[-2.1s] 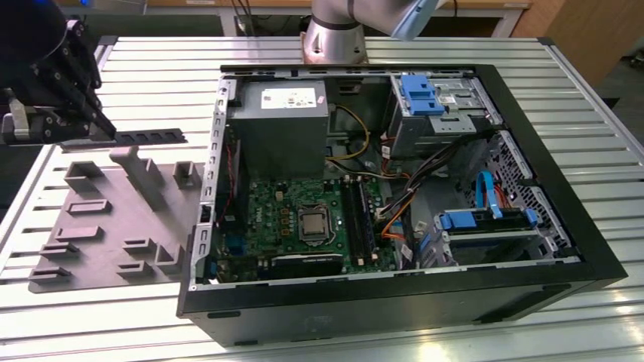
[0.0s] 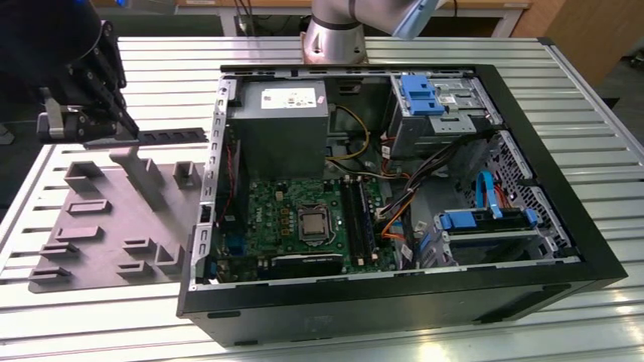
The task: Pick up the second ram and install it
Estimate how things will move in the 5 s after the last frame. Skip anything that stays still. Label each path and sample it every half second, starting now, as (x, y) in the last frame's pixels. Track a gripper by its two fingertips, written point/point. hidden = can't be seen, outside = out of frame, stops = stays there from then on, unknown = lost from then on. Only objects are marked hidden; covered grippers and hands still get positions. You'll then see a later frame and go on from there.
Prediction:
dark blue RAM stick: (145, 138) (150, 138) (156, 138) (163, 137) (169, 137) (175, 136) (182, 136) (188, 135) (195, 135) (202, 135) (209, 135)
gripper: (127, 140)/(126, 142) (133, 140)/(133, 142) (139, 140)/(139, 141) (146, 140)/(145, 141) (153, 139)/(152, 141) (160, 139)/(159, 141) (167, 139)/(167, 140) (175, 138)/(174, 140) (182, 138)/(182, 140) (189, 138)/(188, 139) (196, 138)/(195, 139)

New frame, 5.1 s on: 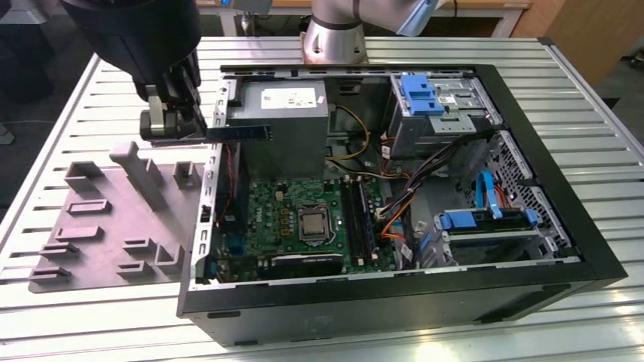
dark blue RAM stick: (210, 135) (217, 135) (223, 135) (228, 135) (234, 134) (240, 134) (245, 134) (252, 134) (258, 134) (263, 133) (269, 133)
gripper: (197, 138)/(197, 139) (203, 137)/(203, 139) (210, 137)/(210, 139) (216, 137)/(216, 138) (223, 137)/(223, 138) (229, 136)/(229, 138) (235, 136)/(235, 138) (242, 136)/(242, 137) (248, 136)/(248, 137) (255, 135)/(255, 137) (261, 135)/(261, 136)

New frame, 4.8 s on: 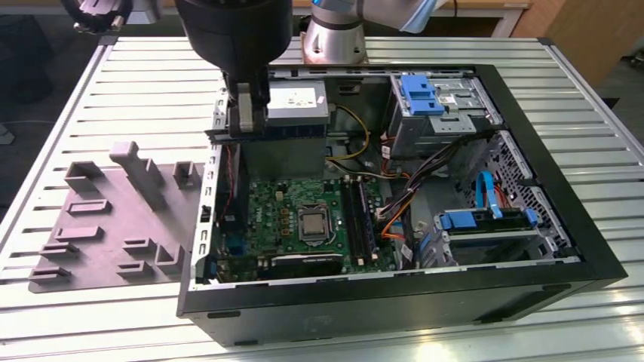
dark blue RAM stick: (267, 133) (273, 133) (279, 133) (285, 133) (292, 133) (297, 132) (302, 132) (308, 132) (311, 132) stops
gripper: (259, 135)/(259, 137) (265, 135)/(265, 136) (272, 135)/(272, 136) (278, 134)/(278, 136) (284, 134)/(284, 136) (290, 134)/(290, 135) (296, 134)/(296, 135) (301, 134)/(302, 135) stops

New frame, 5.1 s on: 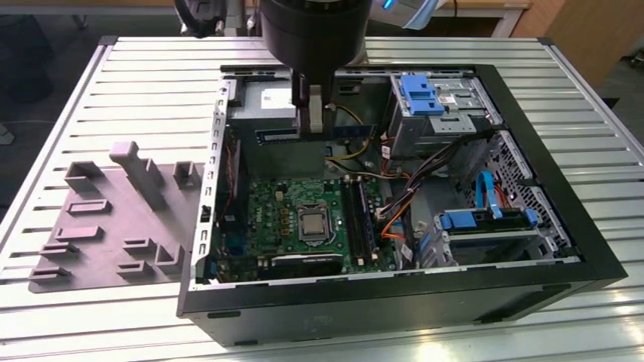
dark blue RAM stick: (315, 134) (316, 137) (316, 141) (316, 144) (315, 148) (315, 151) (315, 154) (317, 157) (320, 159) (323, 161) (326, 163)
gripper: (306, 136)/(307, 137) (307, 139)/(307, 140) (307, 142)/(307, 144) (307, 146)/(307, 147) (307, 149)/(307, 151) (307, 153)/(308, 154) (308, 156)/(308, 158) (308, 160)/(308, 161) (311, 161)/(311, 162) (316, 162)/(316, 164) (319, 164)/(319, 165)

